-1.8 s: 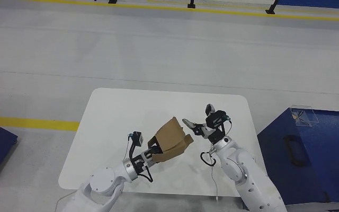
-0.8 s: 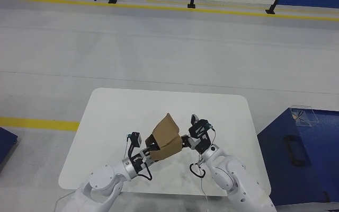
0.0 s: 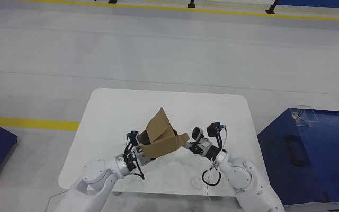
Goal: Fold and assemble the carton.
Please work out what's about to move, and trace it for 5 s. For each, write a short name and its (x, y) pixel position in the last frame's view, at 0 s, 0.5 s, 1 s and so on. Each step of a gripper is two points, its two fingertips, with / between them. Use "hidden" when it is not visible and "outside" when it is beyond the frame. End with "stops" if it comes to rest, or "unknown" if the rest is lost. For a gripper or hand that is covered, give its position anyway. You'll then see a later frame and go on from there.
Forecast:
brown cardboard carton: (162, 136) (163, 139) (163, 141) (162, 141) (162, 141) (163, 143) (163, 144) (162, 144) (162, 144) (161, 147) (160, 153)
robot's left gripper: (168, 142)/(168, 142) (169, 144)/(169, 144) (171, 147)/(171, 147) (170, 147)/(170, 147) (171, 148)/(170, 148) (171, 149)/(170, 148) (172, 150)/(172, 150) (171, 150)/(171, 150) (171, 150)/(171, 150) (174, 145)/(174, 145) (172, 158)/(172, 158)
robot's right gripper: (178, 142)/(194, 130) (181, 139)/(192, 127) (179, 137)/(192, 124) (176, 138)/(189, 125) (174, 140)/(186, 127) (182, 138)/(194, 127) (175, 143)/(188, 131) (182, 138)/(192, 128) (212, 115)/(218, 116) (216, 113)/(222, 115) (227, 107)/(229, 113)

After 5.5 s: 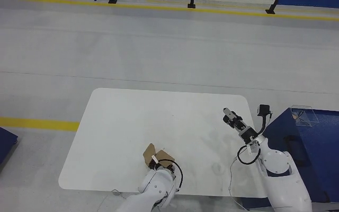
robot's left gripper: (168, 169)/(168, 169) (194, 170)/(170, 148) (169, 163)/(147, 135) (167, 160)/(141, 134) (143, 186)/(157, 160) (146, 185)/(164, 161) (148, 188)/(167, 165) (152, 180)/(165, 154) (155, 170)/(157, 142) (159, 167)/(158, 139) (159, 167)/(158, 139)
robot's right gripper: (225, 109)/(226, 114) (221, 109)/(224, 115) (212, 110)/(217, 116) (210, 111)/(216, 116) (182, 146)/(200, 136) (173, 155)/(192, 142) (171, 157)/(190, 143) (175, 147)/(194, 134) (182, 162)/(198, 143) (179, 169)/(194, 150) (175, 153)/(192, 140)

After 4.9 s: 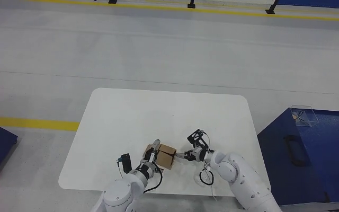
brown cardboard carton: (160, 156) (158, 155) (158, 155) (158, 155) (158, 155) (158, 155) (158, 154) (158, 153) (158, 151) (158, 148) (161, 149)
robot's left gripper: (159, 167)/(158, 139) (159, 167)/(158, 139) (156, 157)/(141, 139) (148, 148)/(131, 137) (147, 167)/(148, 168) (152, 165)/(157, 159) (149, 160)/(152, 151) (148, 156)/(150, 147) (145, 149)/(138, 141) (148, 145)/(138, 142) (150, 146)/(142, 141)
robot's right gripper: (176, 155)/(193, 141) (175, 144)/(193, 135) (175, 140)/(195, 133) stops

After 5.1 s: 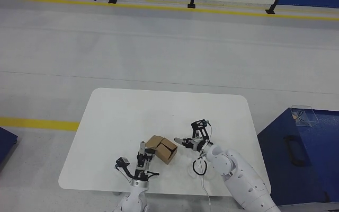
brown cardboard carton: (162, 149) (162, 149) (162, 149) (161, 149) (158, 148) (156, 148) (153, 149) (148, 152) (152, 156) stops
robot's left gripper: (150, 147)/(142, 143) (148, 148)/(141, 143) (147, 149)/(143, 137) (148, 144)/(146, 135) (150, 139)/(150, 139) (150, 139)/(150, 139) (132, 149)/(132, 149) (138, 150)/(138, 150) (140, 156)/(140, 156) (129, 156)/(129, 156) (146, 157)/(146, 157)
robot's right gripper: (174, 139)/(194, 133) (174, 139)/(194, 133) (174, 139)/(194, 133) (174, 139)/(194, 133) (174, 139)/(194, 133) (175, 139)/(194, 133) (178, 138)/(197, 133) (178, 139)/(197, 134) (182, 135)/(200, 132) stops

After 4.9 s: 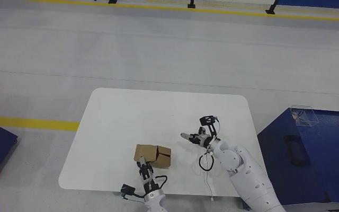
brown cardboard carton: (153, 156) (158, 157) (159, 158) (159, 157) (159, 155) (163, 155) (168, 158) stops
robot's left gripper: (141, 157)/(141, 156) (145, 158)/(145, 157) (147, 160)/(138, 153) (144, 157)/(134, 153) (145, 153)/(132, 154) (150, 156)/(137, 159) (155, 158)/(143, 162) (154, 156)/(143, 159) (151, 157)/(139, 160) (151, 144)/(169, 139) (149, 146)/(167, 133)
robot's right gripper: (181, 134)/(200, 131) (183, 134)/(201, 131) (183, 135)/(201, 132) (183, 136)/(201, 133) (183, 136)/(201, 133) (183, 136)/(201, 133) (183, 136)/(201, 133) (183, 136)/(201, 133) (183, 136)/(201, 133) (184, 141)/(204, 134) (185, 142)/(205, 135)

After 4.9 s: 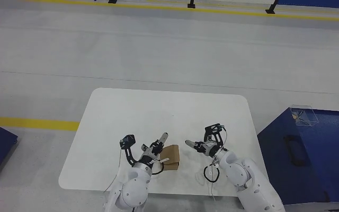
robot's left gripper: (149, 146)/(167, 133) (140, 149)/(162, 139) (140, 155)/(164, 147) (141, 155)/(165, 150) (152, 157)/(169, 153) (155, 159)/(169, 154) (158, 158)/(170, 154) (161, 158)/(169, 154) (161, 158)/(169, 154) (161, 159)/(169, 155) (161, 160)/(170, 156)
robot's right gripper: (185, 142)/(205, 135) (184, 144)/(204, 136) (183, 144)/(203, 136) (183, 144)/(204, 137) (179, 150)/(200, 141) (177, 149)/(199, 140) (177, 147)/(201, 138) (180, 146)/(204, 137) (181, 149)/(205, 140) (177, 152)/(201, 142) (176, 152)/(200, 142)

